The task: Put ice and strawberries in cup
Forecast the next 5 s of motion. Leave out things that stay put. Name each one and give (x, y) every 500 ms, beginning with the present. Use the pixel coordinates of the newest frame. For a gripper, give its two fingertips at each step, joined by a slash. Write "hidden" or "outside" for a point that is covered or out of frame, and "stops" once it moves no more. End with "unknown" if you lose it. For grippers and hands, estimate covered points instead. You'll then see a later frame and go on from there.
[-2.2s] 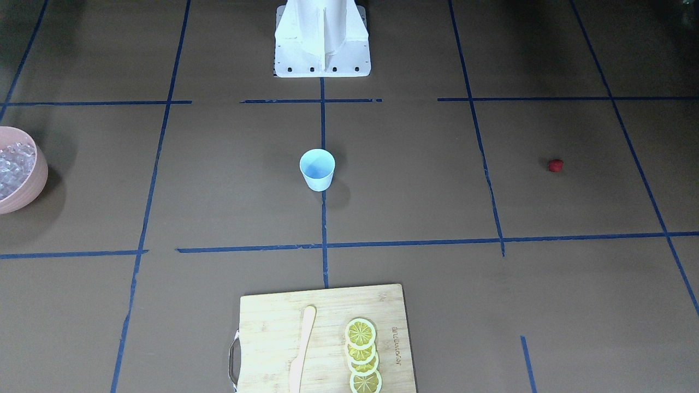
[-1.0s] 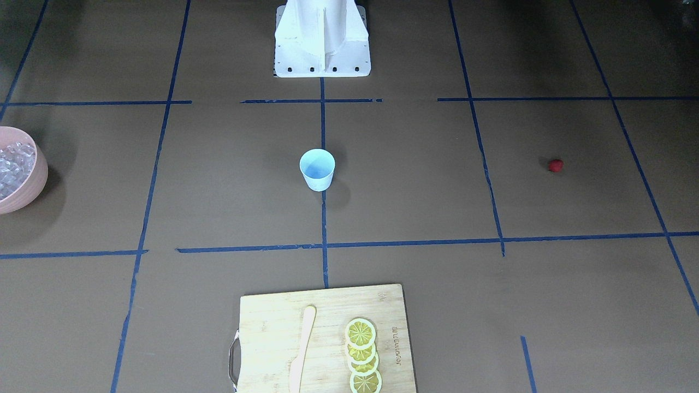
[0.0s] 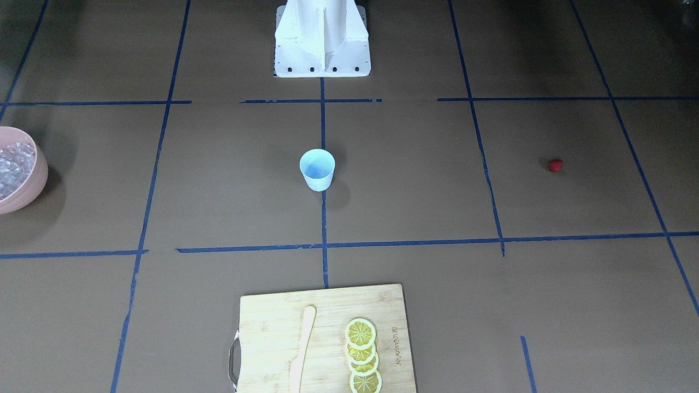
left gripper: outside outside outside outside outside (15, 168)/(0, 163) (15, 170)/(0, 165) (15, 170)/(0, 165) (14, 170)/(0, 166) (25, 165)/(12, 162) (62, 152)/(49, 149)

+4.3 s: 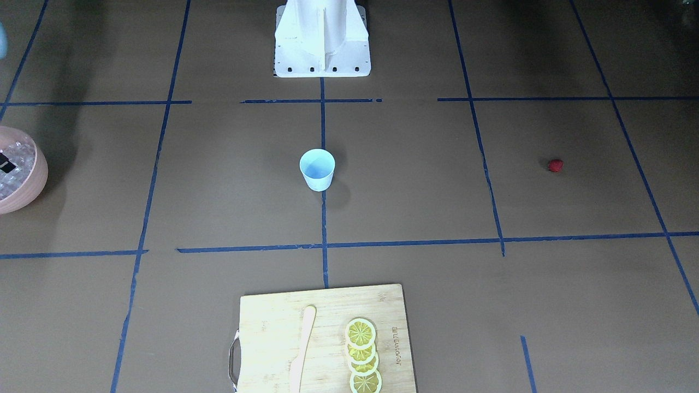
clear ice cube: hidden hidden hidden (128, 133) (223, 137) (297, 143) (310, 154) hidden hidden hidden hidden
left gripper: (13, 169)/(0, 166) (50, 156)/(37, 153) (86, 143)/(74, 141) (135, 133)/(123, 132) (229, 137)/(217, 135) (303, 143)/(291, 140) (315, 152)/(302, 150) (321, 156)/(298, 152) (305, 154)/(266, 148) (201, 147)/(158, 145) (147, 144)/(103, 143)

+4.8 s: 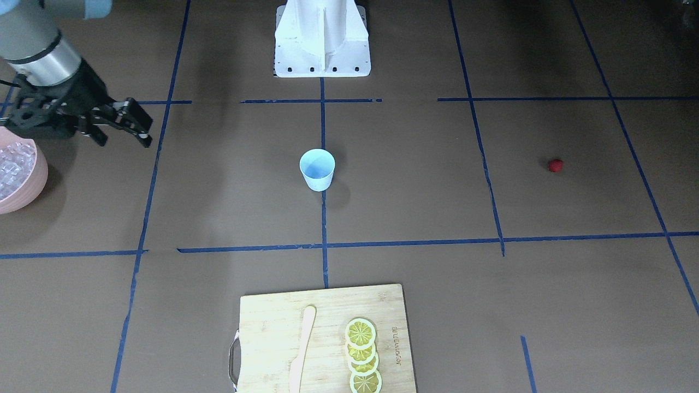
left gripper: (147, 144)/(103, 143) outside outside outside outside outside (1, 157)/(0, 156) outside outside outside outside

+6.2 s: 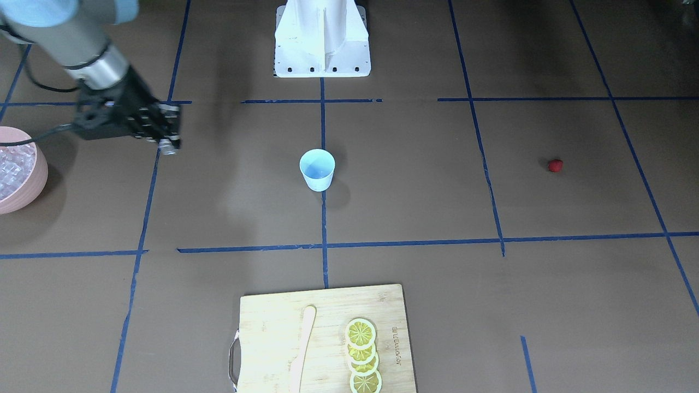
clear ice cube: (167, 146) (250, 149) (308, 155) (313, 169) stops
left gripper: (176, 146)/(161, 143) (259, 149)/(244, 146) (317, 152)/(300, 150) (323, 156)/(297, 153) (254, 150)/(220, 147) (143, 140)/(103, 137) (46, 131)/(0, 128) outside outside outside (9, 168)/(0, 164)

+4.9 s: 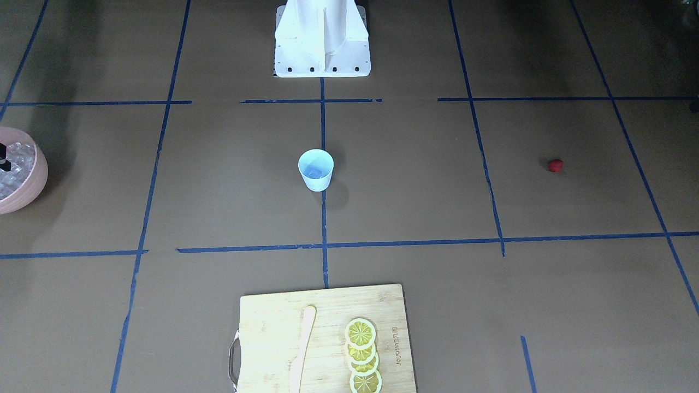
clear ice cube: hidden hidden hidden hidden hidden hidden (242, 132) (282, 145) (320, 159) (320, 164) (319, 168)
left gripper: (9, 168)/(0, 164) outside outside outside (1, 146)/(0, 143) (79, 141)/(74, 138) (227, 132)/(214, 129) (289, 144)/(276, 141) (324, 156)/(310, 153) (306, 152)/(281, 147) (288, 148)/(253, 140)

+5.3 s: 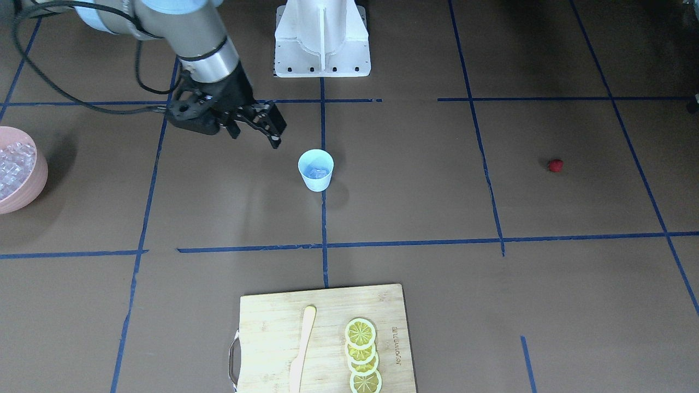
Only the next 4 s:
red strawberry: (555, 165) (555, 165) (555, 165) (555, 165) (555, 165) (555, 165) (551, 163) (544, 160) (427, 145)
left gripper: (276, 145)/(235, 136) (151, 137)/(105, 135) (83, 135)/(34, 136) (60, 136)/(9, 137) stops
right gripper: (689, 111)/(698, 116) (635, 132)/(664, 137) (589, 148)/(626, 153) (555, 159)/(593, 164) (549, 161)/(583, 165) (544, 163)/(572, 167) (540, 162)/(562, 165) (538, 159)/(552, 163) (421, 144)/(435, 147)

